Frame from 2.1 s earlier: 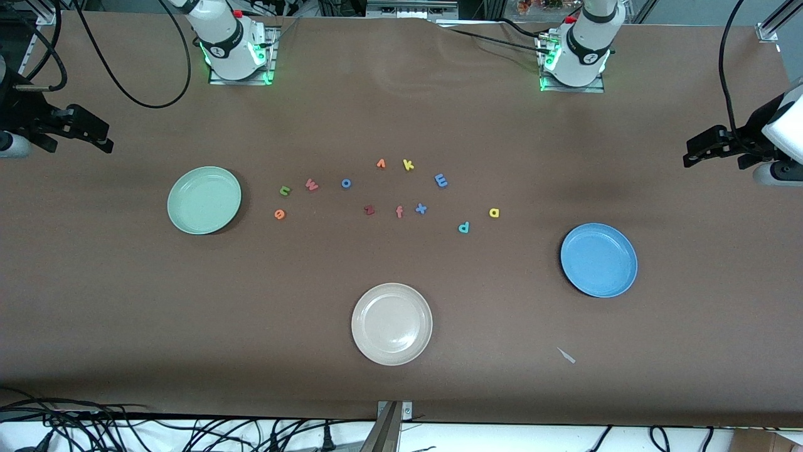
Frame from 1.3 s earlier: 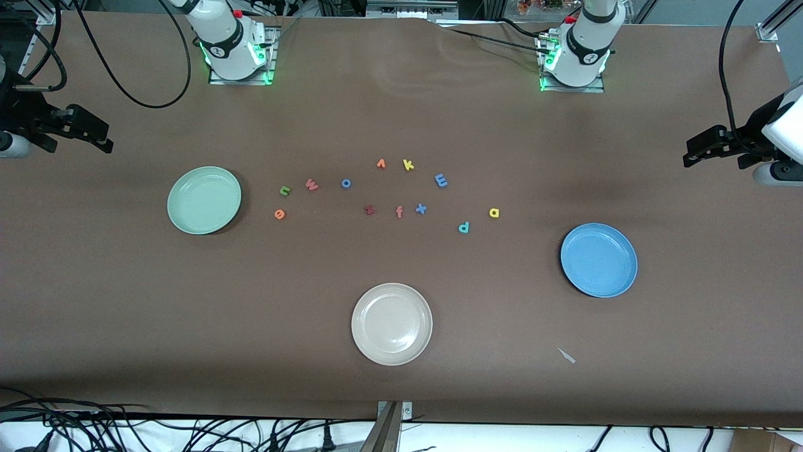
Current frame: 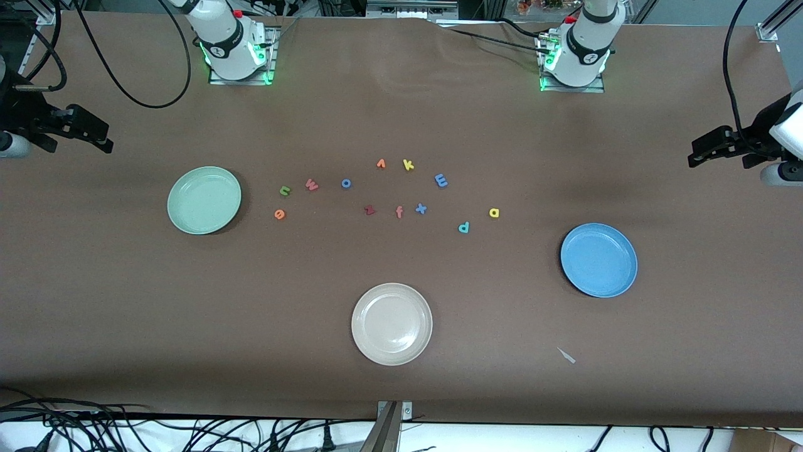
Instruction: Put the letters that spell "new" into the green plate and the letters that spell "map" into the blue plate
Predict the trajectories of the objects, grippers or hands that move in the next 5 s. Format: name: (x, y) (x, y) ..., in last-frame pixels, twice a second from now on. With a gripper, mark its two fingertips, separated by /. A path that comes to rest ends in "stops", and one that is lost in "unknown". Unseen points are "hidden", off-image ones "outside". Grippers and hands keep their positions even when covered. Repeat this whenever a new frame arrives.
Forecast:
robot's left gripper: (688, 163)/(738, 164) (692, 164)/(742, 164) (690, 164)/(741, 164) (690, 164)/(741, 164) (689, 163)/(739, 164) (689, 163)/(739, 164) (689, 163)/(739, 164) (688, 164)/(738, 165) (654, 181)/(698, 184) (587, 193)/(626, 202) (517, 195)/(552, 203)
robot's right gripper: (58, 148)/(109, 148) (58, 148)/(109, 148) (58, 148)/(109, 148) (58, 148)/(109, 148) (58, 147)/(109, 148) (58, 147)/(109, 147) (60, 146)/(110, 146) (105, 160)/(150, 160) (234, 192)/(270, 200) (268, 207)/(296, 219) (275, 211)/(297, 222)

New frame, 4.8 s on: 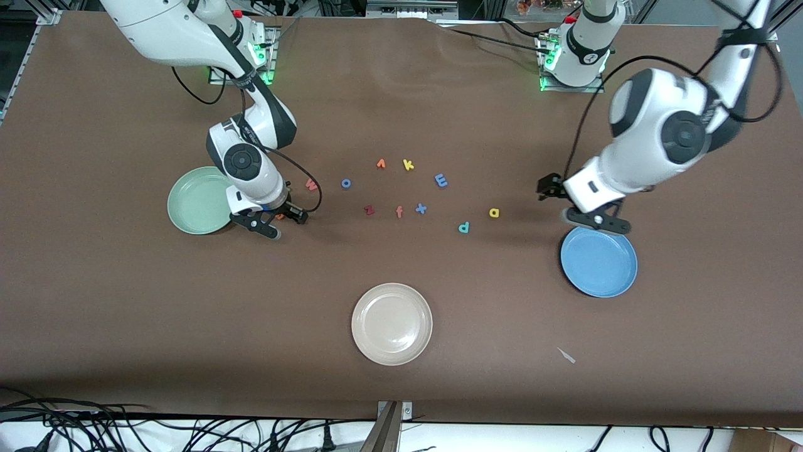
orange letter e: (280, 215) hidden hidden hidden hidden hidden (226, 200) stops
yellow letter a: (494, 212) hidden hidden hidden hidden hidden hidden hidden hidden hidden (575, 250)
robot's left gripper: (542, 197)/(579, 207) (497, 192)/(531, 199) (485, 200)/(517, 207) (478, 204)/(507, 211) (484, 206)/(504, 211) (490, 209)/(499, 211) (511, 217)/(520, 219) (562, 232)/(572, 236) (585, 241)/(600, 248) (546, 238)/(580, 249) (482, 226)/(516, 230)
robot's right gripper: (276, 211)/(299, 221) (271, 212)/(292, 222) (277, 217)/(286, 221) (239, 210)/(248, 214) (208, 200)/(220, 204) (219, 195)/(248, 209) (271, 189)/(295, 203) (277, 187)/(293, 195) (282, 189)/(289, 193) (277, 190)/(285, 193) (198, 195)/(207, 197)

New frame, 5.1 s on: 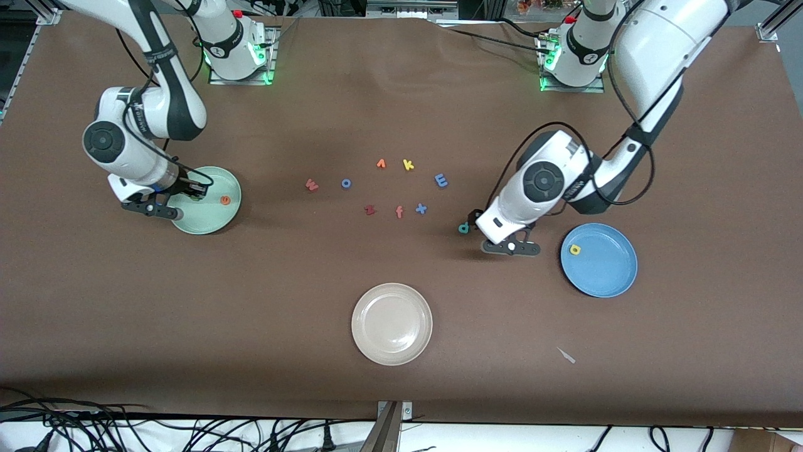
red letter w: (311, 185) (311, 185) (311, 185) hidden hidden hidden hidden hidden hidden hidden (208, 190)
teal letter p: (464, 227) hidden hidden hidden hidden hidden hidden hidden (597, 251) stops
robot's left gripper: (476, 225)/(510, 228) (455, 226)/(487, 227) (451, 225)/(477, 226) (458, 228)/(468, 228) (484, 236)/(494, 236) (562, 247)/(573, 250) (592, 245)/(606, 253) (541, 237)/(574, 246) (476, 207)/(509, 205) (438, 191)/(468, 180) (427, 187)/(454, 173)
robot's right gripper: (192, 195)/(201, 197) (190, 195)/(210, 198) (247, 184)/(275, 198) (299, 178)/(317, 197) (308, 179)/(323, 198) (311, 183)/(322, 197) (309, 185)/(317, 194) (242, 195)/(252, 203) (191, 187)/(202, 194) (194, 179)/(216, 193) (155, 179)/(189, 190)

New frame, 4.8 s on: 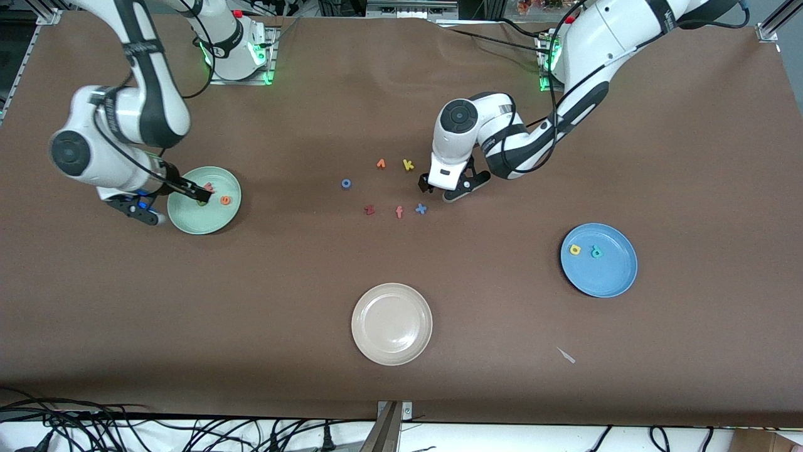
robot's left gripper: (430, 188)/(457, 174) (425, 186)/(451, 173) (428, 186)/(445, 178) (433, 185)/(441, 181) (456, 199)/(464, 196) (509, 220)/(519, 220) (560, 234)/(570, 237) (590, 242)/(606, 250) (592, 241)/(626, 255) (615, 224)/(653, 236) (647, 210)/(685, 215)
robot's right gripper: (178, 180)/(207, 195) (115, 176)/(155, 180) (60, 154)/(108, 155) (59, 161)/(108, 161) (47, 166)/(97, 166) (37, 149)/(88, 150) (38, 149)/(88, 150) (41, 149)/(91, 150) stops

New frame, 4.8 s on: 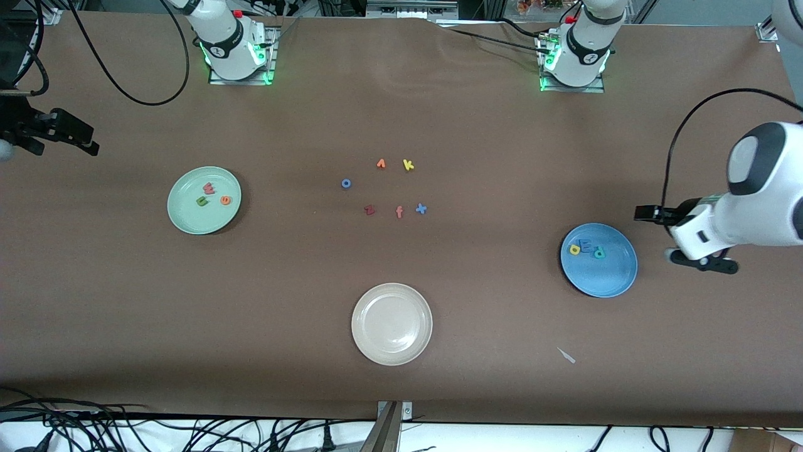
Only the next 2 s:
robot's left gripper: (638, 215)/(676, 222) (659, 204)/(698, 204) (662, 174)/(709, 178) (672, 149)/(722, 156) (681, 153)/(733, 159)

